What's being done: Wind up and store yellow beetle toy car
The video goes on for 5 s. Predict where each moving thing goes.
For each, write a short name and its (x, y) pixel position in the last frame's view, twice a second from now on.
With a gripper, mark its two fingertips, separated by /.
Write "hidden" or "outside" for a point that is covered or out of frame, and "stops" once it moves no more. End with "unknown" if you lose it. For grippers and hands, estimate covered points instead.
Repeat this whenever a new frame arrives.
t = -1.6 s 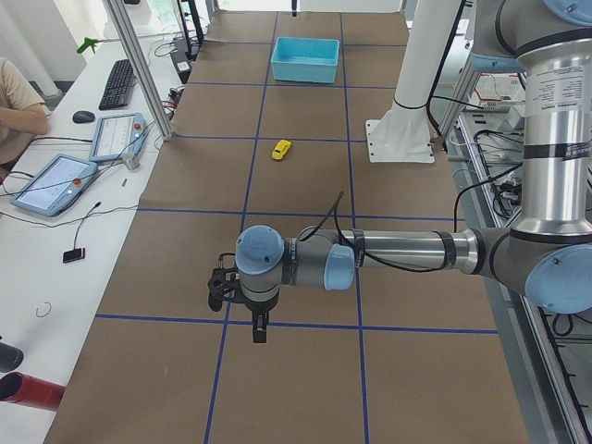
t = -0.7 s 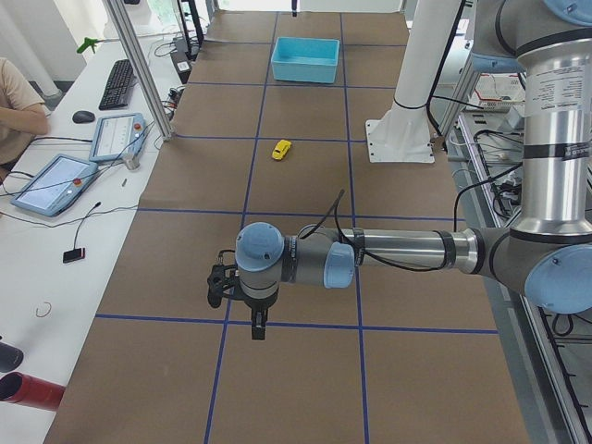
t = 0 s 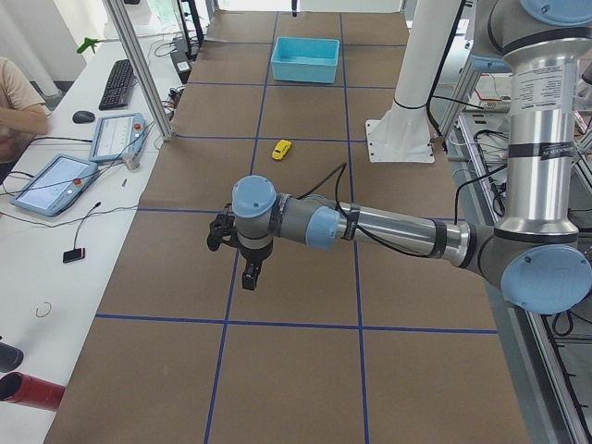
robot's left gripper: (253, 286)/(262, 256) (242, 226)/(259, 204) (255, 173)/(275, 161) (268, 148)/(290, 142) (259, 137)/(281, 141) (274, 136)/(293, 143) (277, 138)/(296, 144) (275, 140)/(294, 146) stops

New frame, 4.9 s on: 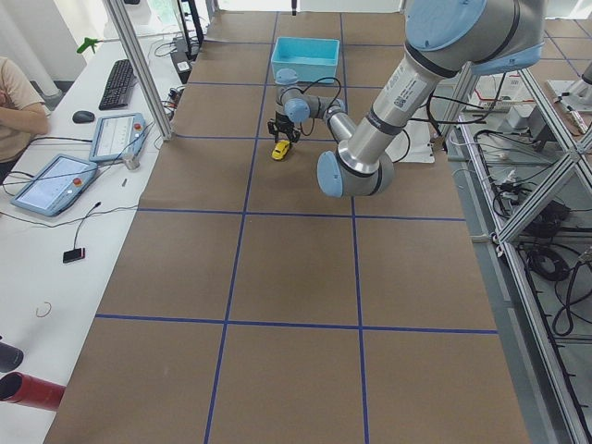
yellow beetle toy car: (281, 149) (278, 147) (274, 144) (278, 155) (286, 175) (292, 189) (293, 191) (294, 194) (294, 196) (295, 199) (296, 202)
robot's left gripper: (277, 142)/(291, 147) (279, 142)/(289, 145) (271, 136)/(282, 139) (275, 146)/(287, 148) (285, 171)/(297, 173) (288, 182)/(300, 185) (288, 185)/(300, 187) (288, 185)/(300, 187) (289, 188)/(301, 189) (290, 192)/(302, 193) (291, 196)/(303, 197)

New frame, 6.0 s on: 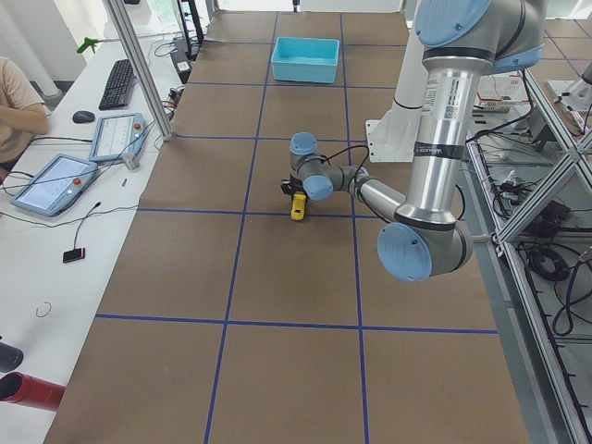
yellow beetle toy car: (298, 207) (300, 210) (301, 212) (302, 214) (302, 215) (302, 216) (307, 198) (313, 177) (315, 160) (316, 144) (316, 141)
robot's left gripper: (293, 199)/(306, 201) (295, 202)/(308, 204) (296, 204)/(309, 206) (297, 205)/(310, 207) (297, 207)/(310, 209) (298, 208)/(310, 210) (291, 208)/(311, 211) (277, 208)/(301, 211) (261, 224)/(287, 224) (246, 248)/(272, 239) (240, 285)/(261, 264)

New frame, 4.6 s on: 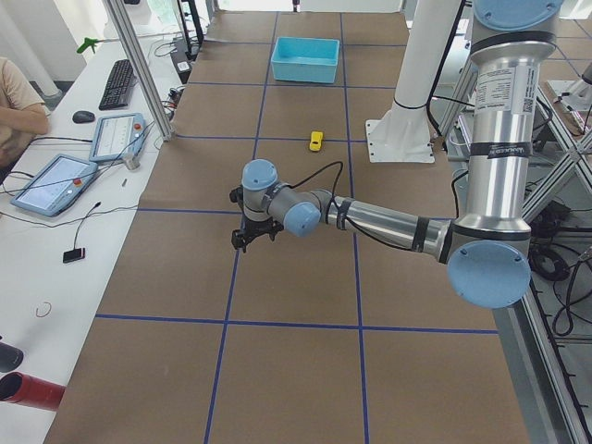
robot's left gripper: (244, 254)/(269, 242) (240, 291)/(259, 267) (245, 319)/(255, 288) (264, 340)/(269, 305) (268, 345)/(271, 308) (267, 355)/(272, 318) stops
robot's right gripper: (295, 15)/(297, 9) (294, 16)/(296, 9) (293, 14)/(294, 8) (285, 19)/(283, 12) (280, 46)/(270, 40) (294, 70)/(279, 65) (316, 90)/(297, 87) (330, 114)/(311, 112) (333, 123)/(313, 121) (322, 132)/(303, 128) (320, 139)/(300, 135)

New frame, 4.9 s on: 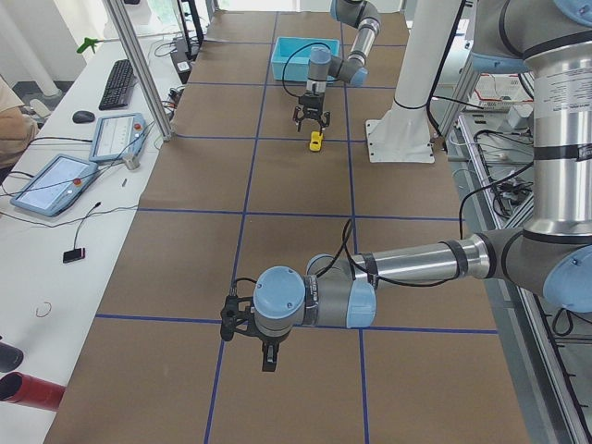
yellow beetle toy car: (316, 141) (316, 141) (316, 140) (316, 140) (308, 117) (293, 73) (294, 52) (295, 37) (297, 44) (299, 50) (301, 56)
robot's right gripper: (319, 138)/(300, 134) (324, 143)/(304, 140) (327, 145)/(308, 142) (321, 147)/(312, 145) (315, 128)/(305, 126) (297, 79)/(288, 77) (297, 45)/(288, 43) (303, 44)/(295, 43) (302, 51)/(294, 50) (301, 56)/(293, 55) (304, 63)/(296, 63)

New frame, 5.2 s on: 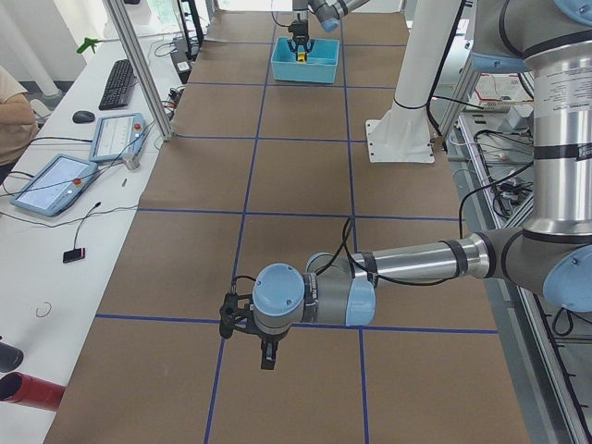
robot's right gripper: (305, 64)/(297, 64) (308, 64)/(296, 64) (307, 54)/(291, 52) (295, 33)/(282, 28) (286, 24)/(282, 17) (287, 10)/(290, 2) (299, 9)/(304, 2) (299, 9)/(302, 2) stops

